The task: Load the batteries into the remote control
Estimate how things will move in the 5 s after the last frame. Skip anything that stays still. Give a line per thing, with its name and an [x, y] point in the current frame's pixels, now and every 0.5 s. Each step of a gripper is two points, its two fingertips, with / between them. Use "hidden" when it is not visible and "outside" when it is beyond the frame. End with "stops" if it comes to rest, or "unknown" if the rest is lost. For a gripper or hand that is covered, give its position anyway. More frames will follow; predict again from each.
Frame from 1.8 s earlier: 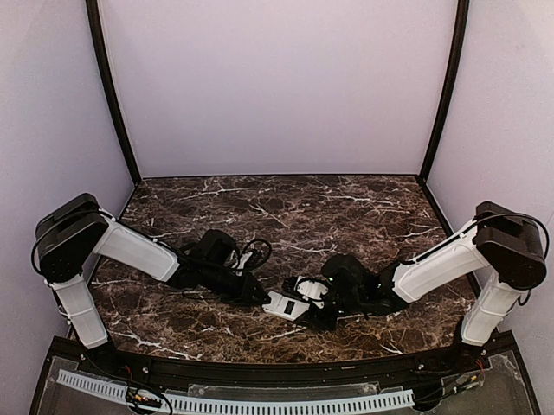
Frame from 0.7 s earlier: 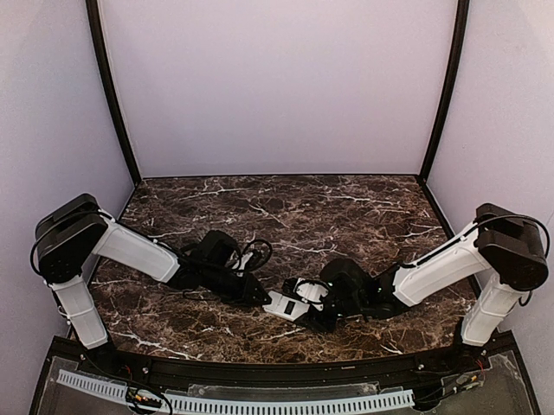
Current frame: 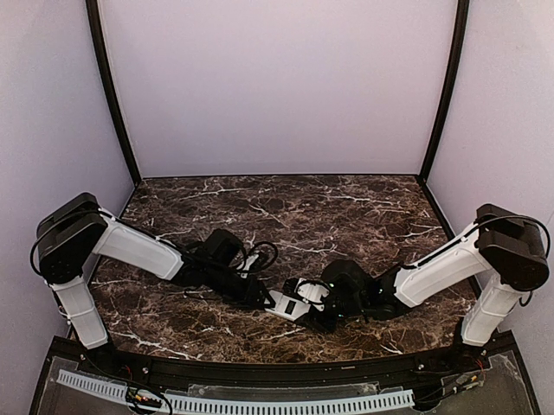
robot's left gripper: [266, 306]/[274, 306] [265, 305]/[274, 304] [268, 302]/[276, 302] [270, 302]/[278, 301] stops

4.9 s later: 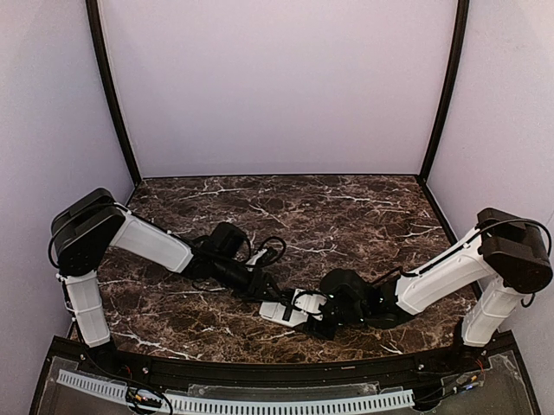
robot's left gripper: [273, 301]/[283, 299] [265, 301]/[274, 300] [264, 302]/[272, 301] [265, 305]/[271, 305] stops

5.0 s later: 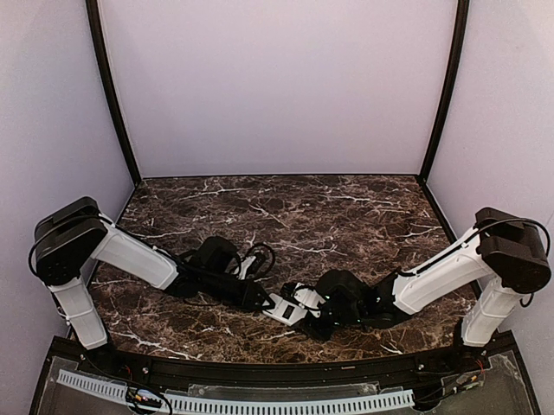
robot's left gripper: [267, 307]/[274, 308] [266, 308]/[274, 308] [264, 310]/[274, 311] [256, 300]/[266, 301] [261, 291]/[268, 291] [265, 296]/[272, 297] [271, 296]/[275, 296] [271, 297]/[275, 298] [271, 300]/[275, 300] [271, 301]/[275, 302] [264, 299]/[273, 301]

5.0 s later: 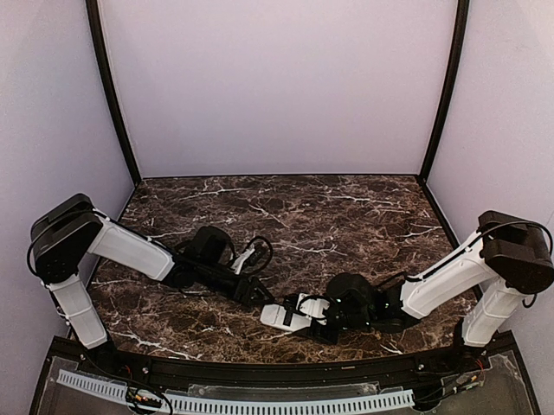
robot's left gripper: [263, 298]/[273, 301] [266, 307]/[275, 310] [266, 308]/[276, 310] [270, 308]/[281, 311] [271, 309]/[280, 311] [272, 309]/[281, 311] [275, 310]/[284, 313] [270, 303]/[282, 306] [258, 298]/[269, 300] [260, 305]/[269, 307] [262, 307]/[270, 310]

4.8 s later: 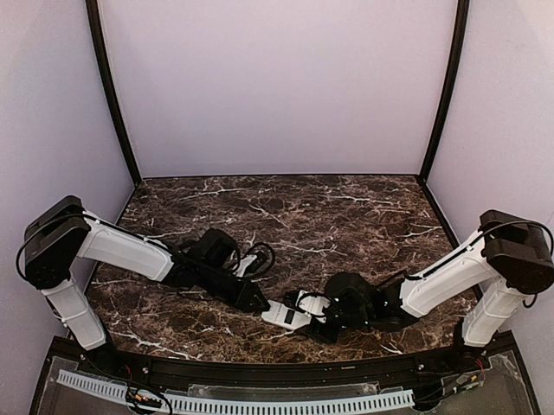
robot's left gripper: [261, 306]/[269, 308] [264, 308]/[271, 311] [267, 309]/[273, 311] [268, 310]/[274, 312] [269, 311]/[274, 311] [270, 312]/[275, 312] stops

